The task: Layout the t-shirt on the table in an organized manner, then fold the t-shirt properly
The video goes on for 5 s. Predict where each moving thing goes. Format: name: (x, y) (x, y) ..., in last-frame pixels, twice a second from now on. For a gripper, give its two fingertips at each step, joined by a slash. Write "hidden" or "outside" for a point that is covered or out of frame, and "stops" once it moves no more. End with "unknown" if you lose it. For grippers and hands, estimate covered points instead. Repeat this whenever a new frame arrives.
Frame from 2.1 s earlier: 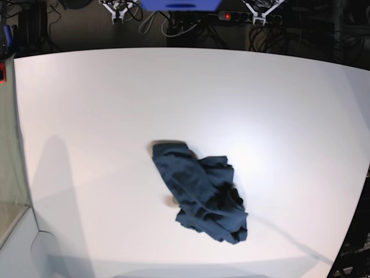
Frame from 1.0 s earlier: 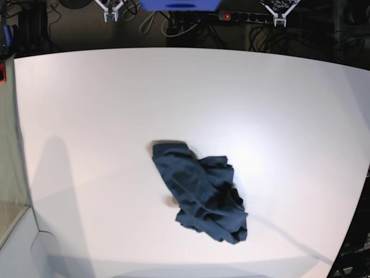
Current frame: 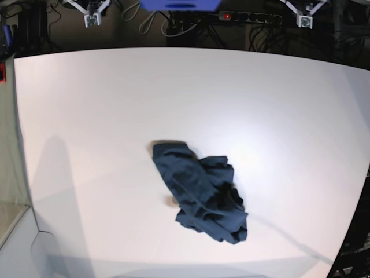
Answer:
dark blue t-shirt: (202, 192) (202, 192) (202, 192) (202, 192) (202, 192) (202, 192) (202, 192) (203, 211) (218, 225) (243, 227) (246, 209)
robot's left gripper: (293, 14)/(293, 14) (307, 37)/(307, 37) (356, 71)/(356, 71) outside/(359, 85) outside/(364, 78) outside/(364, 78) outside/(364, 78) outside/(365, 85) outside/(366, 88) outside outside
robot's right gripper: (102, 15)/(101, 15) (97, 31)/(96, 31) (109, 102)/(107, 102) (175, 212)/(153, 217) (203, 222)/(186, 228) (198, 219)/(181, 225) (193, 209)/(191, 210) (197, 252)/(196, 252) outside outside outside

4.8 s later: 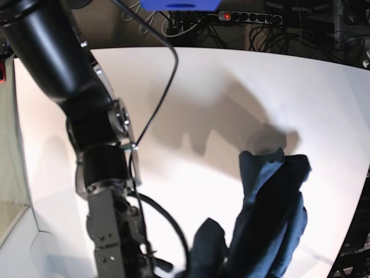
dark blue t-shirt: (260, 235) (236, 192) (232, 189) (230, 188) (230, 188) (230, 188) (230, 188) (231, 186) (233, 179) (235, 173) (235, 173)
robot's left gripper: outside outside outside/(364, 133) (353, 143)/(338, 147) outside/(364, 111) outside/(365, 101) outside/(367, 98) outside outside outside outside
robot's right gripper: outside (133, 262)/(115, 260) (153, 200)/(128, 201) (213, 148)/(190, 158) (241, 143)/(222, 155) (238, 143)/(219, 155) (260, 146)/(242, 161) (249, 148)/(233, 158) (251, 131)/(250, 131) (248, 104)/(247, 105) (271, 119)/(259, 130)

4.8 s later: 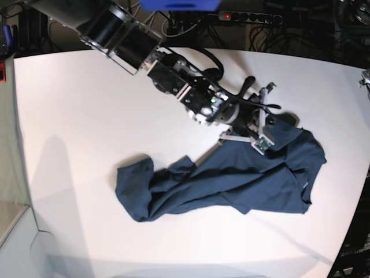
dark blue t-shirt: (235, 173) (235, 173) (236, 166) (240, 140) (237, 123) (237, 123) (237, 124) (237, 125) (237, 130) (239, 136) (240, 143)
robot's left gripper: outside outside outside outside (337, 131)/(320, 131) (304, 144)/(286, 144) (297, 131)/(286, 130) (292, 129)/(291, 129) (325, 202)/(325, 203) (307, 233)/(294, 233) (301, 175)/(286, 175)
robot's right gripper: (272, 120)/(267, 125) (260, 128)/(247, 139) (248, 131)/(247, 132) (230, 94)/(229, 95) (220, 79)/(219, 80) (220, 79)/(219, 80) (214, 87)/(213, 88) (214, 87)/(213, 88) (214, 88)/(213, 89) (214, 86)/(213, 87) (208, 97)/(207, 98)

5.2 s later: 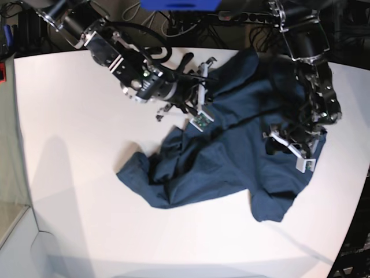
dark blue t-shirt: (240, 145) (238, 144) (240, 142) (241, 139) (243, 137) (248, 136) (253, 136) (252, 141) (249, 141) (249, 142) (254, 146)
robot's left gripper: (283, 153)/(269, 153) (305, 155)/(293, 158) (307, 162)/(294, 164) (295, 181)/(279, 180) (269, 119)/(254, 118) (288, 127)/(274, 127) (291, 129)/(278, 128) (326, 151)/(312, 150) (322, 172)/(306, 169) (300, 118)/(286, 116) (312, 123)/(299, 123)
robot's right gripper: (209, 100)/(209, 101) (178, 113)/(177, 114) (189, 88)/(179, 97) (176, 125)/(157, 137) (139, 153)/(121, 158) (143, 161)/(125, 165) (137, 182)/(135, 182) (119, 234)/(118, 235) (135, 227)/(120, 230) (162, 167)/(144, 176) (175, 139)/(158, 147)

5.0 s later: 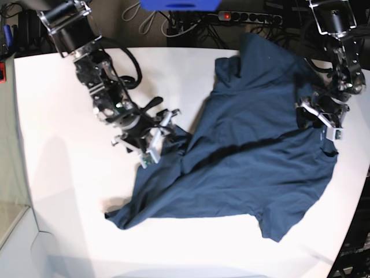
dark blue t-shirt: (254, 146) (255, 146) (255, 147) (252, 146) (238, 142) (225, 140) (213, 139) (205, 134) stops
robot's left gripper: (312, 123)/(299, 123) (312, 123)/(299, 123) (312, 123)/(299, 123) (315, 125)/(302, 124) (319, 127)/(305, 126) (327, 147)/(313, 145) (310, 128)/(295, 123) (293, 107)/(278, 102) (305, 123)/(289, 117) (321, 163)/(306, 162) (309, 178)/(309, 178)
robot's right gripper: (174, 141)/(157, 149) (187, 135)/(169, 143) (184, 141)/(182, 142) (135, 142)/(134, 143) (80, 145)/(78, 145) (70, 125)/(69, 125) (72, 88)/(70, 89) (64, 79)/(62, 79) (72, 71)/(58, 78) (70, 155)/(54, 159) (110, 209)/(109, 209)

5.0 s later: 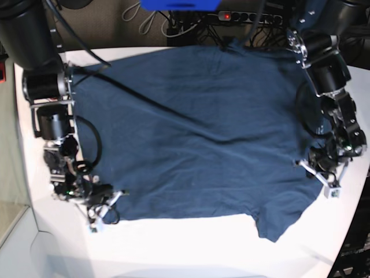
dark blue t-shirt: (205, 134) (196, 133) (187, 132) (182, 132) stops
robot's left gripper: (308, 176)/(308, 176) (301, 163)/(301, 163) (289, 163)/(289, 163) (306, 128)/(305, 127) (327, 81)/(312, 80) (322, 71)/(304, 72) (313, 71)/(296, 74) (299, 78)/(294, 78) (294, 76)/(293, 76) (301, 81)/(300, 81) (305, 87)/(304, 87)
robot's right gripper: (112, 207)/(112, 207) (112, 191)/(112, 191) (68, 189)/(68, 189) (68, 203)/(68, 202) (85, 156)/(72, 156) (87, 132)/(72, 132) (88, 130)/(72, 130) (82, 117)/(67, 118) (78, 90)/(62, 92) (61, 79)/(46, 81) (62, 77)/(48, 78)

